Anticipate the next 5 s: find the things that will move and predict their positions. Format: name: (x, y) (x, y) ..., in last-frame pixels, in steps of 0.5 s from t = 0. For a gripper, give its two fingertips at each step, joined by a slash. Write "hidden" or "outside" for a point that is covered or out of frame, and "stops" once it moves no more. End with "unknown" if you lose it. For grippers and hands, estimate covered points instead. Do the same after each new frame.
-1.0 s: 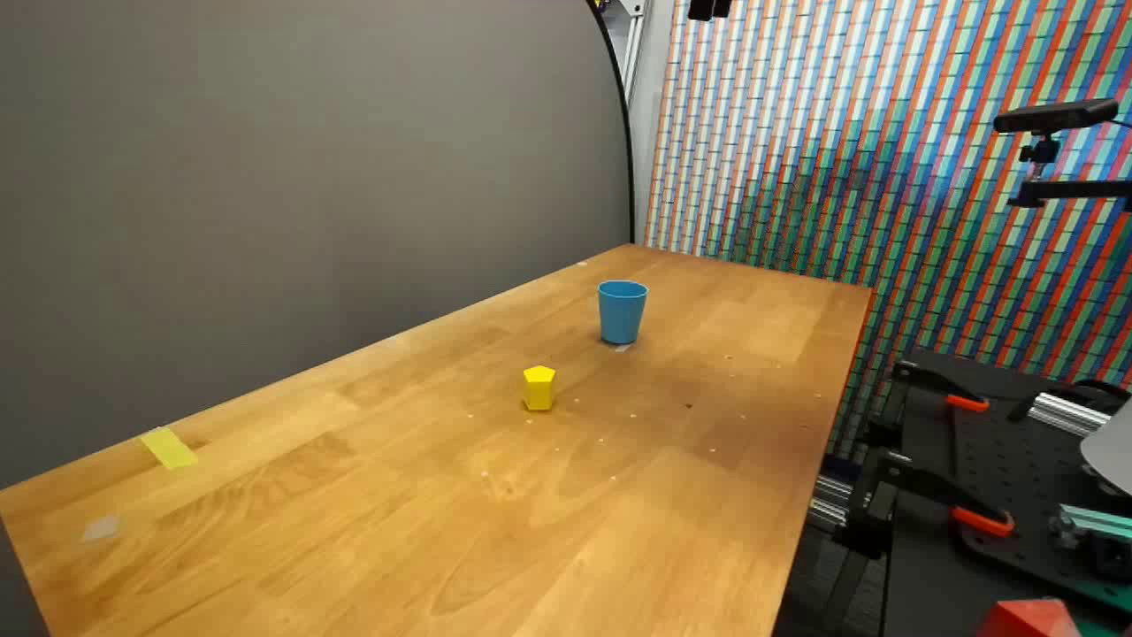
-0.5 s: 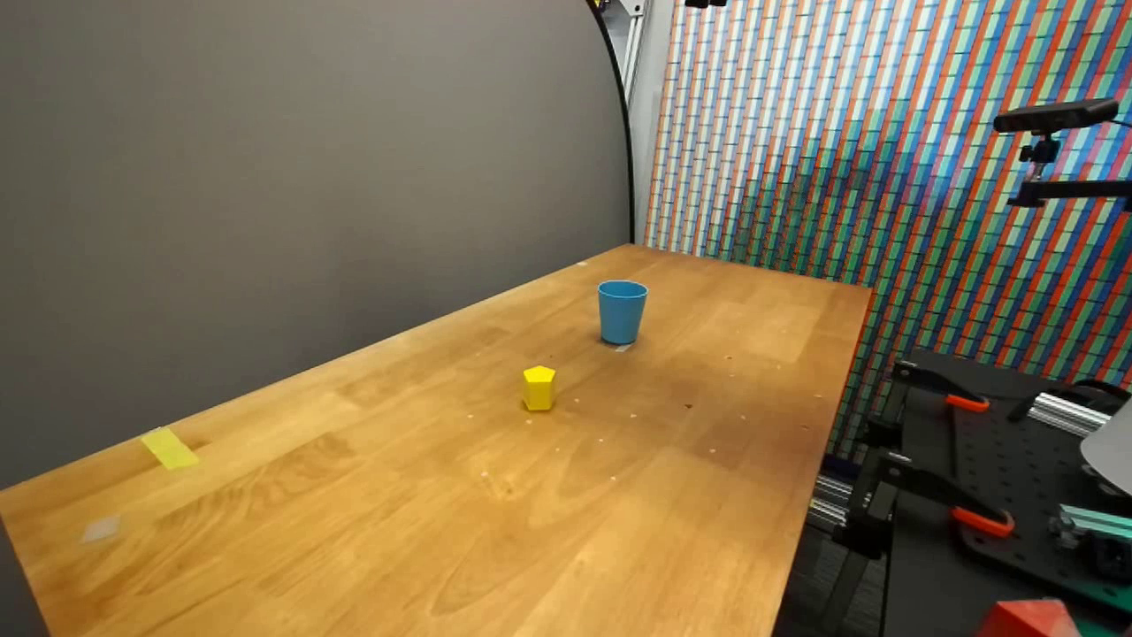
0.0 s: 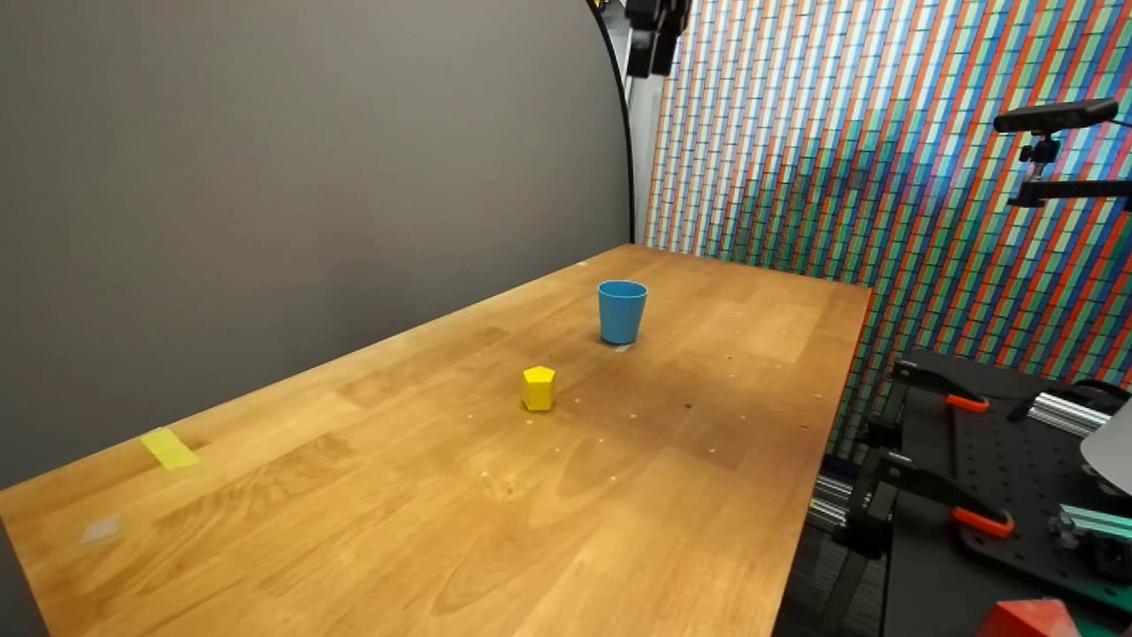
yellow pentagonal block: (540, 389) (540, 389) (540, 389) (540, 389) (540, 388) (547, 363) (569, 267) (600, 223) (612, 255) hidden hidden
gripper: (660, 75)/(639, 78) (570, 243)/(546, 253) (552, 331)/(525, 355) (574, 356)/(547, 390) (570, 361)/(544, 401) (556, 367)/(542, 386) (566, 257)/(547, 270) (619, 216)/(597, 226) (634, 253)/(613, 265) (635, 274)/(608, 286) (627, 216)/(580, 236)

